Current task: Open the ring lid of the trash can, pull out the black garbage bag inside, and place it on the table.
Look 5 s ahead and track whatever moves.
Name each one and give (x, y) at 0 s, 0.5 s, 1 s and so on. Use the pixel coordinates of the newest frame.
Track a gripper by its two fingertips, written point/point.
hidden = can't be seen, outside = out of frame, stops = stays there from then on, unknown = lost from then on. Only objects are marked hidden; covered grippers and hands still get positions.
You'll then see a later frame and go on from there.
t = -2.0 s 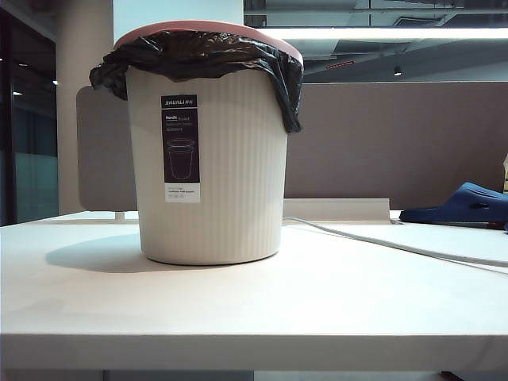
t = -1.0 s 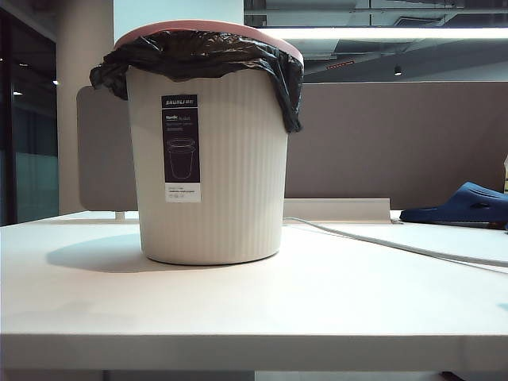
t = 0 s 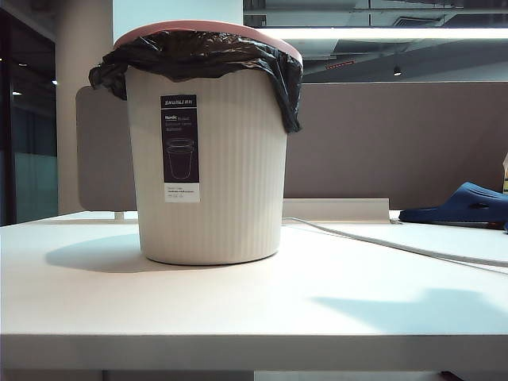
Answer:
pink ring lid: (210, 47) (210, 47) (210, 47) (210, 47) (210, 47) (210, 47) (210, 46) (210, 39) (211, 27) (211, 21) (212, 18)
robot's left gripper: outside outside (93, 2)/outside outside (161, 7)/(172, 19) (164, 3)/(181, 33) (161, 2)/(178, 33) outside/(177, 16) outside stops
robot's right gripper: outside outside outside outside outside outside outside outside outside (203, 16)/(205, 14) outside

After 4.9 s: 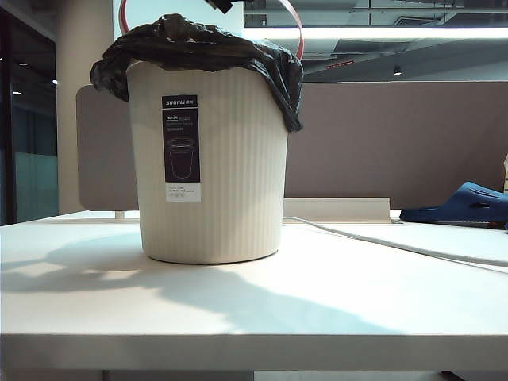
pink ring lid: (211, 20) (216, 13) (221, 9) (226, 7) (233, 9) (238, 14) (241, 35) (241, 52) (240, 57) stops

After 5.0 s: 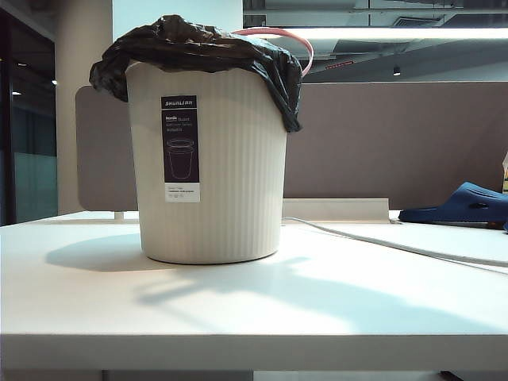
robot's left gripper: outside outside outside (68, 13)/outside (84, 66)/(107, 21) (91, 75)/(113, 30) (93, 80)/(115, 35) (92, 77)/(119, 17) (109, 89)/(133, 28) (113, 65)/(125, 29) (112, 54)/(115, 46)
robot's right gripper: outside outside outside outside/(267, 7) (213, 19)/(224, 65) (215, 32)/(226, 89) (228, 32)/(231, 55) (219, 38)/(220, 41) (202, 22)/(202, 25) (192, 15)/(192, 19) (189, 13)/(190, 17)

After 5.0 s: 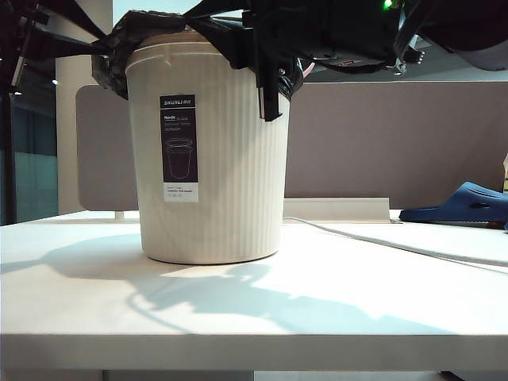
pink ring lid: (240, 57) (243, 56) (254, 52) (242, 58) (249, 56) (253, 54) (256, 52) stops
black garbage bag: (203, 115) (203, 111) (199, 90) (199, 78) (198, 78) (199, 71) (197, 65) stops
beige ribbed trash can: (210, 148) (210, 147) (203, 145) (203, 137) (198, 141) (195, 144) (192, 144) stops
robot's left gripper: (112, 54)/(116, 45) (115, 27)/(116, 25) outside outside outside outside outside outside outside outside outside
robot's right gripper: (189, 13)/(190, 17) (186, 9)/(186, 13) outside outside outside outside outside outside outside outside outside

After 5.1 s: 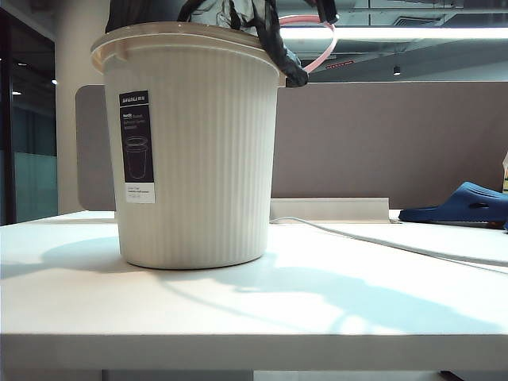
black garbage bag: (198, 64) (198, 64) (198, 64) (198, 64) (198, 63) (200, 59) (205, 46) (204, 30) (198, 7) (198, 0) (217, 0)
beige ribbed trash can: (190, 144) (190, 144) (190, 144) (190, 144) (191, 144) (195, 144) (202, 144) stops
robot's right gripper: outside outside outside/(229, 13) outside/(229, 15) (214, 7)/(214, 10) outside outside outside outside outside outside

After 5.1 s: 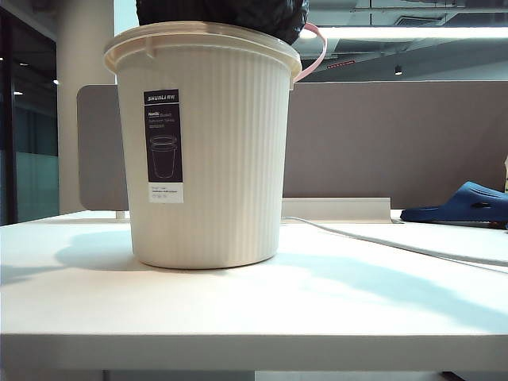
black garbage bag: (221, 0) (235, 0) (291, 0) (345, 0) (408, 0) (414, 1) (438, 14) (439, 28) (442, 53) (454, 78) (444, 96)

